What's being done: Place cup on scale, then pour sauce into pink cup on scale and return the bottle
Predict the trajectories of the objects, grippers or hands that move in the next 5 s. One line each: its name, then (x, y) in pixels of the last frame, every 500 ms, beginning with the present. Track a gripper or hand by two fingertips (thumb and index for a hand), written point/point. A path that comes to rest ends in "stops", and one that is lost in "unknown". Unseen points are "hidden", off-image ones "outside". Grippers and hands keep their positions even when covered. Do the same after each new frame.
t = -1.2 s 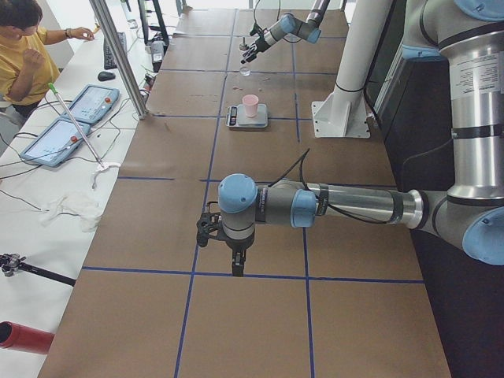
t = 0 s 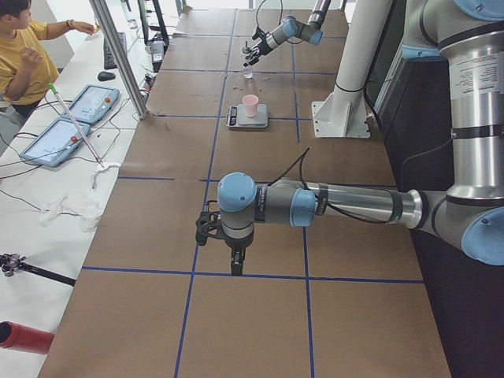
right gripper: (245, 65)/(245, 61) (245, 66)/(245, 61) (246, 66)/(246, 60) (248, 67)/(248, 60) (250, 68)/(250, 59) (254, 66)/(254, 56) (257, 60)/(257, 50) (259, 52)/(257, 42) (260, 44)/(257, 33) (258, 25)/(255, 16) outside
hand on the left: (36, 50)/(36, 56) (39, 53)/(39, 58) (41, 54)/(41, 60) (41, 54)/(41, 59) (40, 53)/(40, 59) (41, 52)/(41, 58) (39, 47)/(40, 52) (34, 36)/(37, 41) (30, 26)/(34, 30) stops
hand on the right: (91, 33)/(96, 30) (92, 33)/(97, 30) (93, 33)/(97, 30) (91, 33)/(96, 31) (90, 34)/(95, 32) (90, 34)/(94, 32) (87, 36)/(91, 33) (80, 39)/(85, 36) (74, 43)/(79, 39) stops

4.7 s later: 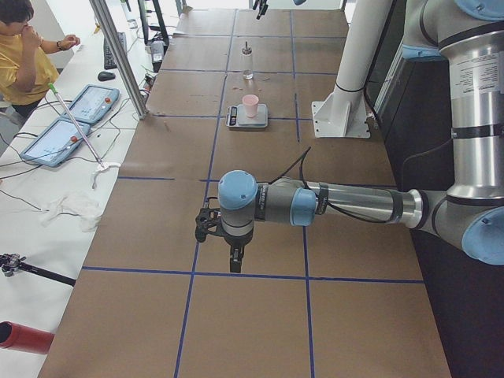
hand on the left: (31, 28)/(34, 31) (31, 28)/(34, 32) (31, 28)/(35, 33) (33, 28)/(37, 33) (35, 28)/(39, 32) (42, 33)/(47, 37) (50, 38)/(55, 42) (54, 44)/(59, 48) (51, 52)/(56, 56) (53, 58)/(57, 63) (55, 65)/(60, 69)
hand on the right: (75, 44)/(80, 42) (75, 44)/(80, 42) (75, 44)/(80, 42) (74, 45)/(80, 43) (74, 46)/(80, 43) (71, 45)/(76, 44) (67, 44)/(72, 44) (55, 40)/(60, 39) (33, 31)/(35, 28) stops

